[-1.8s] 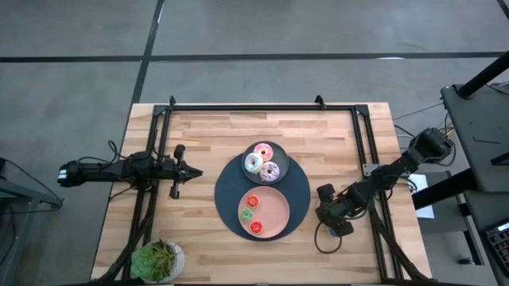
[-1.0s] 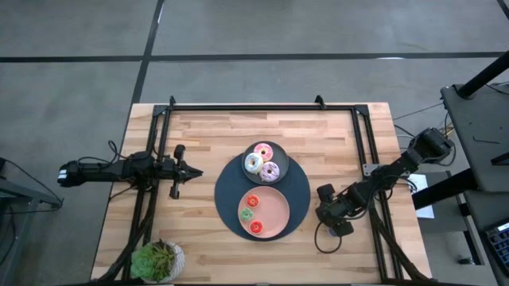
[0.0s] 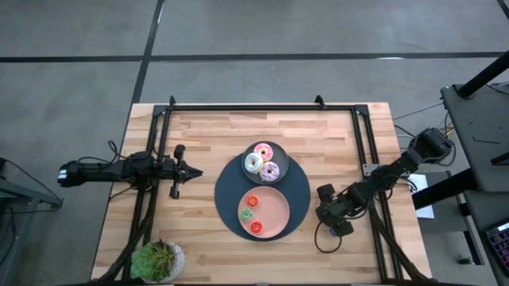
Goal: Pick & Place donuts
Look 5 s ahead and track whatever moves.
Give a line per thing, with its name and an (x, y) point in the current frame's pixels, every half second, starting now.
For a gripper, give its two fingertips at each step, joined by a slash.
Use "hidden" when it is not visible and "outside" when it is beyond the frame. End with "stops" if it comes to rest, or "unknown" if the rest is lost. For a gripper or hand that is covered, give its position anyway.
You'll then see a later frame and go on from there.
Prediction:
right gripper: (321, 208)/(328, 220) (321, 208)/(328, 220) (321, 208)/(328, 220) (320, 207)/(326, 219) (314, 205)/(320, 217) (304, 200)/(310, 212) (283, 192)/(287, 205) (270, 192)/(274, 205) (265, 191)/(268, 204) stops

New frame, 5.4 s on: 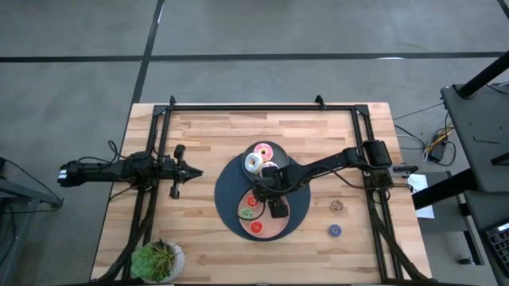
right gripper: (265, 191)/(268, 203) (265, 191)/(268, 203) (265, 189)/(269, 205) (270, 186)/(274, 203) (275, 184)/(279, 200) (281, 181)/(284, 198) (310, 183)/(313, 200) (330, 187)/(333, 203) (337, 193)/(342, 210) (335, 195)/(339, 212) (339, 195)/(337, 212)

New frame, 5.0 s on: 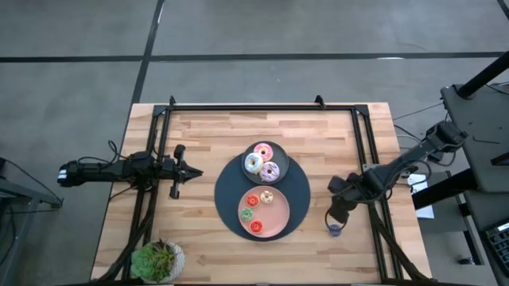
right gripper: (339, 195)/(337, 212) (338, 196)/(336, 213) (338, 197)/(335, 213) (338, 198)/(335, 213) (338, 199)/(335, 212) (337, 199)/(333, 212) (334, 199)/(331, 211) (317, 197)/(314, 209) (294, 200)/(293, 213) (279, 200)/(278, 212) (276, 199)/(276, 212)

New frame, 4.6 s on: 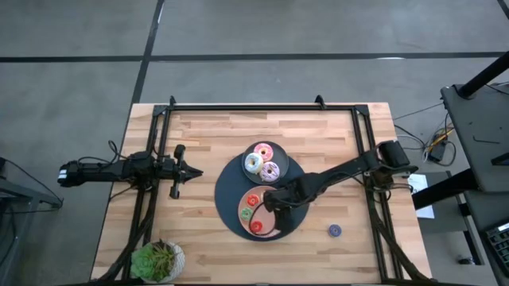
right gripper: (276, 199)/(275, 212) (277, 199)/(276, 212) (277, 199)/(276, 212) (278, 198)/(277, 212) (278, 197)/(277, 213) (289, 197)/(290, 213) (304, 198)/(306, 214) (316, 201)/(321, 217) (326, 209)/(333, 224) (330, 215)/(339, 230) (331, 220)/(341, 234)

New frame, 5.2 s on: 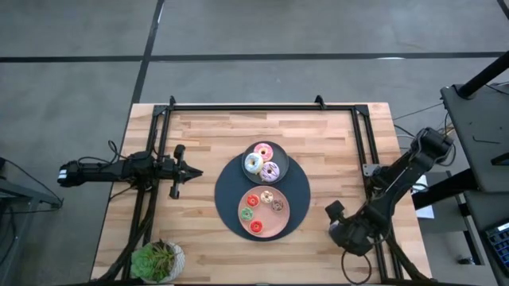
right gripper: (331, 222)/(341, 235) (328, 222)/(339, 237) (330, 223)/(340, 237) (331, 224)/(339, 237) (331, 225)/(339, 236) (329, 225)/(337, 236) (321, 227)/(329, 238) (307, 227)/(314, 238) (286, 222)/(292, 234) (278, 209)/(284, 221) (275, 201)/(281, 213)

